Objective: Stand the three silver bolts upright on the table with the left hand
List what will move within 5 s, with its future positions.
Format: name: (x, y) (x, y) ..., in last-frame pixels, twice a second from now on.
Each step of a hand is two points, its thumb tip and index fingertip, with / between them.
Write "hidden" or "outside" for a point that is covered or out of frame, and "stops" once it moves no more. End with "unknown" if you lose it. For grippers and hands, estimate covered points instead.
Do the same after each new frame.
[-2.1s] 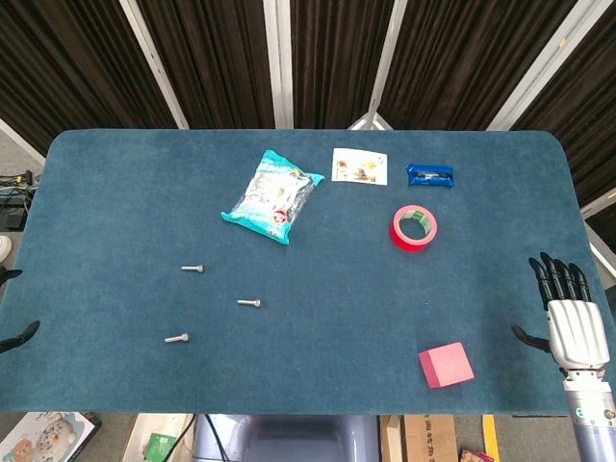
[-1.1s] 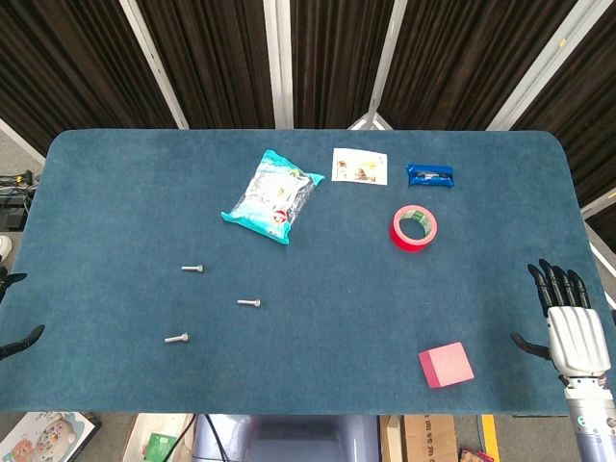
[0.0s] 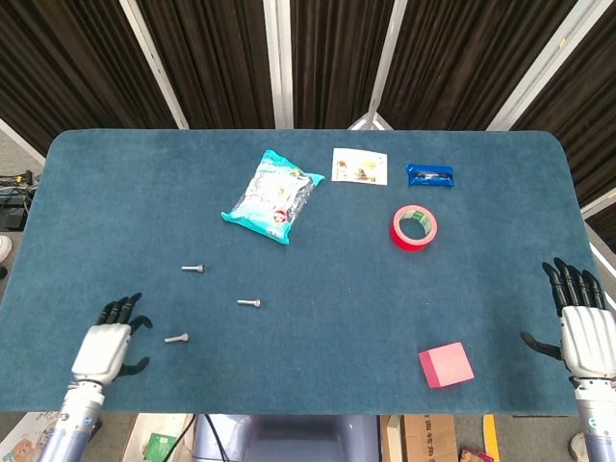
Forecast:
silver bolt: (177, 338) (177, 338) (177, 338) (177, 338) (177, 338) (178, 337) (179, 337) (179, 337) (174, 333) (159, 327) (158, 330)
left robot hand: (148, 359)/(151, 326) (162, 351)/(165, 330) (165, 342)/(167, 328) (170, 345)/(172, 334) (170, 343)/(171, 335) (169, 342)/(170, 335) (170, 341)/(171, 335) (170, 340)/(171, 334) (165, 336)/(166, 330) (152, 329)/(154, 323) (152, 332)/(154, 325)

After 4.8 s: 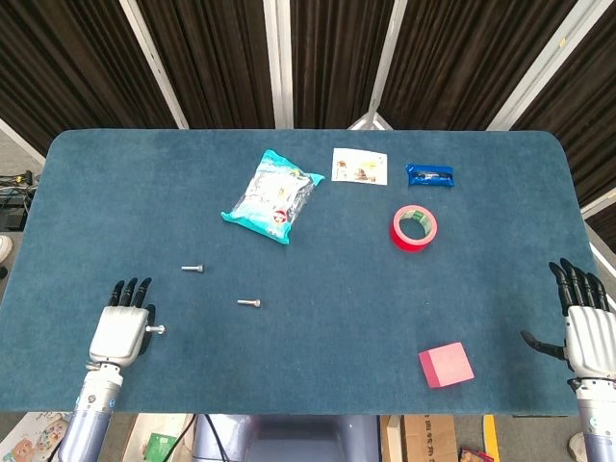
left robot hand: (149, 331)/(151, 325) (156, 332)/(158, 325) (159, 333)/(161, 326) (159, 334)/(161, 326) (156, 338)/(159, 318) (144, 312)/(148, 282) (146, 283)/(150, 252) (162, 274)/(167, 244) (180, 275)/(187, 252) (182, 274)/(187, 258) (183, 273)/(187, 262)

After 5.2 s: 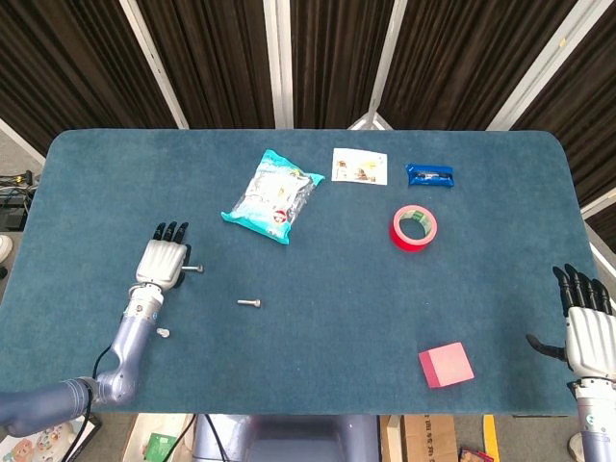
left robot hand: (184, 272)/(187, 264) (185, 272)/(187, 265) (186, 272)/(188, 266) (185, 270)/(187, 263) (181, 266)/(184, 259) (176, 261)/(179, 256) (173, 260)/(177, 254) (173, 259)/(177, 253) (173, 258)/(177, 252) (174, 259)/(180, 251) (186, 271)/(202, 252)

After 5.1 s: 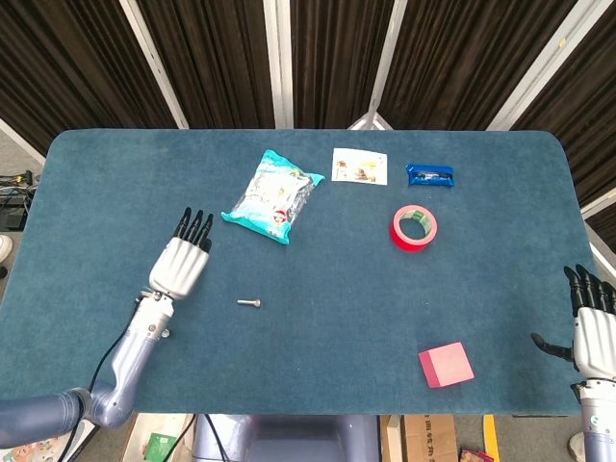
silver bolt: (249, 303) (249, 303) (249, 303) (249, 303) (249, 303) (249, 303) (249, 303) (249, 303) (246, 296) (242, 288) hidden
left robot hand: (189, 273)/(207, 252) (217, 299)/(224, 275) (230, 308)/(237, 287) (236, 309)/(242, 292) (239, 309)/(244, 295) (238, 307)/(243, 298) (241, 306)/(244, 299) (240, 305)/(243, 298) (237, 296)/(241, 291) (234, 287)/(239, 281) (234, 284)/(238, 278)
right robot hand: (532, 335)/(565, 268) (537, 334)/(573, 267) (541, 333)/(578, 267) (543, 333)/(581, 267) (545, 334)/(584, 267) stops

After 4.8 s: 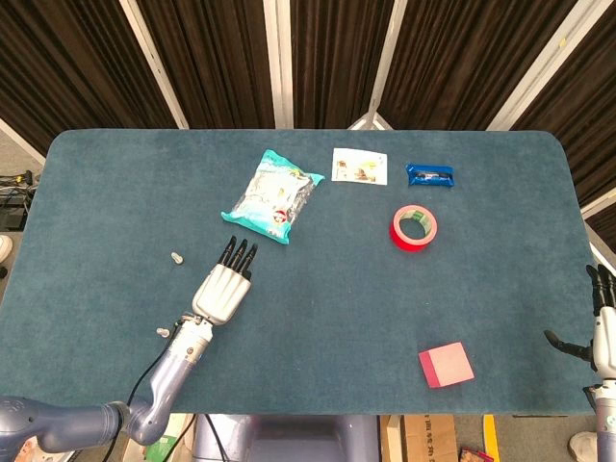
left robot hand: (234, 285)/(239, 279) (233, 282)/(238, 276) (234, 281)/(239, 275) (235, 280)/(240, 274) (235, 280)/(240, 274) (236, 283)/(245, 271) (235, 287)/(249, 259) (191, 291)/(198, 246) (120, 308)/(116, 256) (81, 340)/(73, 288) (80, 340)/(70, 289)
right robot hand: (545, 331)/(587, 266) (546, 331)/(588, 266) (547, 331)/(589, 266) (547, 331)/(589, 266) (547, 330)/(590, 266) (548, 330)/(590, 266) (544, 332)/(585, 266) (535, 333)/(571, 267) (530, 334)/(561, 266) (529, 336)/(556, 266) (526, 338)/(548, 268)

